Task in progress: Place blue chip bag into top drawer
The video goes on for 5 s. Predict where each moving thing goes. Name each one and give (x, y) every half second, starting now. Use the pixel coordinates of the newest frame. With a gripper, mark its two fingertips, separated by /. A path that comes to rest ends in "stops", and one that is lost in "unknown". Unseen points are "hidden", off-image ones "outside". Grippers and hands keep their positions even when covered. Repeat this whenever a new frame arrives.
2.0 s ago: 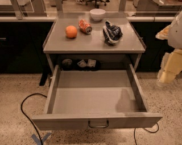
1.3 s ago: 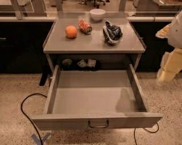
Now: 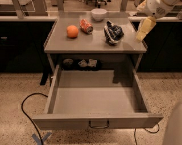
robot gripper with yellow fingers: (137, 41)/(137, 9) (137, 40)/(138, 7) (138, 39)/(139, 5) (124, 38)/(125, 5) (111, 40)/(110, 7) (109, 42)/(107, 13) (107, 45)/(105, 18) (107, 44)/(105, 21) (106, 43)/(105, 24) (105, 40)/(105, 29) (105, 36)/(104, 30)

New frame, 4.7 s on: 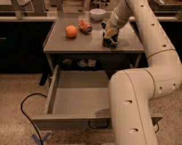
blue chip bag: (111, 34) (110, 33) (109, 34) (108, 37) (106, 50) (103, 64) (101, 68) (102, 74) (103, 84) (105, 88) (105, 89)
robot gripper with yellow fingers: (105, 38)/(105, 32) (105, 34)/(104, 30) (104, 34)/(103, 29) (103, 34)/(103, 30) (101, 43)/(101, 39) (98, 54)/(100, 50) (97, 60)/(98, 56) (97, 67)/(98, 63) (98, 76)/(100, 73) (101, 84)/(101, 80) (101, 86)/(102, 82)

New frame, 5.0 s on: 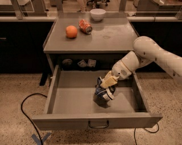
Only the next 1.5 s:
blue chip bag: (105, 89) (105, 89) (103, 92) (101, 96)
robot gripper with yellow fingers: (101, 86)/(102, 82) (101, 86)/(102, 82) (101, 88)/(101, 82) (101, 90)/(101, 82)

